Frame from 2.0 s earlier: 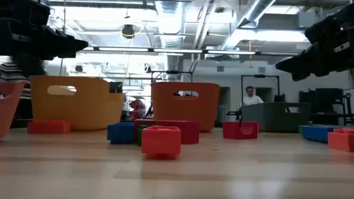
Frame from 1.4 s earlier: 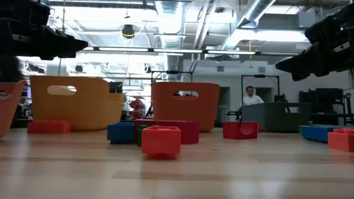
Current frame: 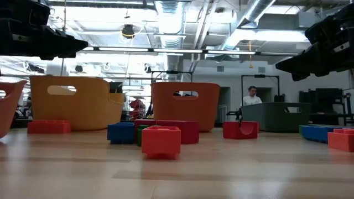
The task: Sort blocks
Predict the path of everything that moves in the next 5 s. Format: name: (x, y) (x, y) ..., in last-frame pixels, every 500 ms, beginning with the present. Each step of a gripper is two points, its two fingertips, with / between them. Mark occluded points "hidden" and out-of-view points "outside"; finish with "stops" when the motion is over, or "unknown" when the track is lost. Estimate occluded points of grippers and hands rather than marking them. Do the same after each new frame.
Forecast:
robot's left gripper: (87, 52)/(87, 52) (87, 52)/(87, 52) (87, 52)/(87, 52) (88, 53)/(88, 53) (89, 40)/(89, 40) (113, 31)/(113, 31) (135, 61)/(135, 61) (128, 87)/(124, 87) (131, 101)/(120, 103) (139, 109)/(129, 113) (149, 95)/(141, 98)
robot's right gripper: (279, 68)/(278, 69) (279, 68)/(278, 69) (278, 66)/(277, 67) (277, 60)/(276, 61) (281, 58)/(279, 60) (272, 35)/(271, 37) (273, 27)/(272, 29) (253, 47)/(252, 49) (244, 87)/(243, 89) (242, 89)/(240, 91) (241, 89)/(239, 91)

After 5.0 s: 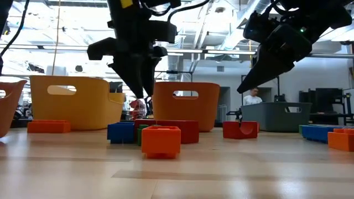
small blue block: (126, 128) (126, 128) (126, 128) (126, 128) (131, 117) (153, 65) (144, 52) hidden hidden hidden hidden
robot's left gripper: (149, 95)/(141, 98) (147, 98)/(135, 100) (144, 109)/(126, 114) (138, 131)/(117, 138) (127, 130)/(117, 133) (144, 80)/(137, 79) (151, 60)/(150, 58) (92, 85)/(94, 86) (94, 82)/(98, 83) (130, 67)/(126, 63) (120, 113)/(97, 117)
robot's right gripper: (241, 89)/(239, 91) (239, 86)/(237, 88) (237, 83)/(235, 86) (236, 82)/(234, 85) (235, 82)/(234, 85) (233, 78)/(231, 82) (235, 81)/(233, 84) (233, 78)/(232, 82) (234, 76)/(232, 80) (234, 76)/(232, 80) (230, 71)/(229, 76)

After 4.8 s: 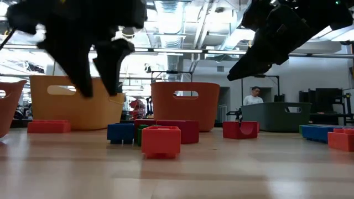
blue studded block: (121, 133) (119, 133) (111, 132) (104, 130) (104, 130) (107, 123) (113, 91) (113, 59) hidden hidden hidden
robot's left gripper: (114, 99)/(93, 101) (107, 129)/(76, 133) (104, 105)/(71, 107) (115, 112)/(79, 113) (112, 127)/(78, 125) (102, 133)/(85, 132) (134, 80)/(119, 82) (113, 63)/(109, 64) (73, 100)/(73, 102) (111, 69)/(111, 70) (136, 59)/(128, 56)

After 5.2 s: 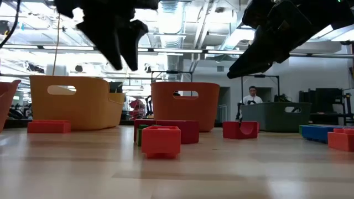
red rectangular block: (145, 130) (145, 130) (144, 126) (133, 128) (131, 114) (151, 61) (173, 80) hidden hidden hidden hidden
robot's left gripper: (134, 72)/(119, 72) (135, 102)/(115, 105) (159, 104)/(135, 108) (149, 129)/(125, 132) (125, 116)/(112, 117) (165, 52)/(158, 52) (185, 69)/(185, 69) (183, 91)/(183, 92) (178, 43)/(175, 41) (148, 42)/(145, 41) (142, 33)/(140, 30)
robot's right gripper: (232, 70)/(230, 75) (232, 70)/(230, 76) (245, 85)/(243, 89) (244, 84)/(242, 87) (243, 82)/(241, 86) (242, 79)/(240, 84) (241, 78)/(239, 83) (243, 81)/(241, 85) (245, 95)/(245, 96) (245, 115)/(249, 116) (245, 135)/(248, 133)

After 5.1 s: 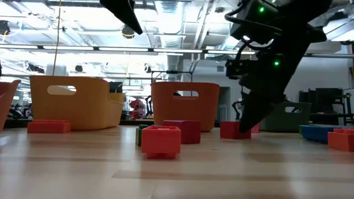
red arch block: (236, 130) (221, 99) (194, 67) (184, 82) hidden hidden hidden hidden hidden hidden hidden
robot's left gripper: (142, 33)/(140, 30) (138, 35)/(135, 33) (138, 35)/(135, 33) (137, 36)/(134, 34) (135, 36)/(131, 34) (134, 36)/(131, 34) (134, 36)/(130, 34) (132, 37)/(128, 35) (132, 37)/(128, 35) (130, 37)/(126, 35) (126, 39)/(122, 37)
robot's right gripper: (244, 134)/(246, 133) (235, 107)/(235, 107) (195, 65)/(196, 65) (188, 87)/(190, 88) (218, 82)/(221, 84) (230, 114)/(234, 113) (229, 125)/(230, 121) (240, 122)/(239, 119) (229, 101)/(231, 98) (214, 106)/(218, 104) (229, 103)/(232, 101)

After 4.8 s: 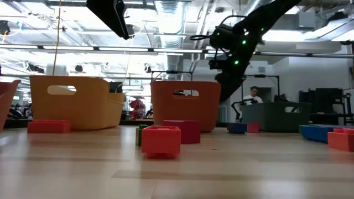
blue studded block: (237, 128) (237, 128) (240, 129) (258, 130) (263, 131) (263, 131) (269, 128) (272, 128) (260, 100) (221, 54) (195, 42)
robot's left gripper: (128, 38)/(123, 36) (125, 37)/(120, 35) (124, 36)/(119, 33) (122, 37)/(116, 34) (123, 36)/(118, 33) (121, 37)/(116, 33) (120, 37)/(116, 33) (120, 37)/(116, 33) (116, 34)/(109, 29) (145, 31)/(136, 31) (167, 19)/(156, 31)
robot's right gripper: (221, 103)/(225, 100) (239, 112)/(240, 109) (238, 124)/(239, 119) (257, 125)/(256, 122) (252, 104)/(257, 106) (256, 116)/(264, 114) (259, 131)/(268, 129) (263, 133)/(267, 131) (255, 104)/(256, 104) (213, 40)/(212, 45) (189, 32)/(188, 39)

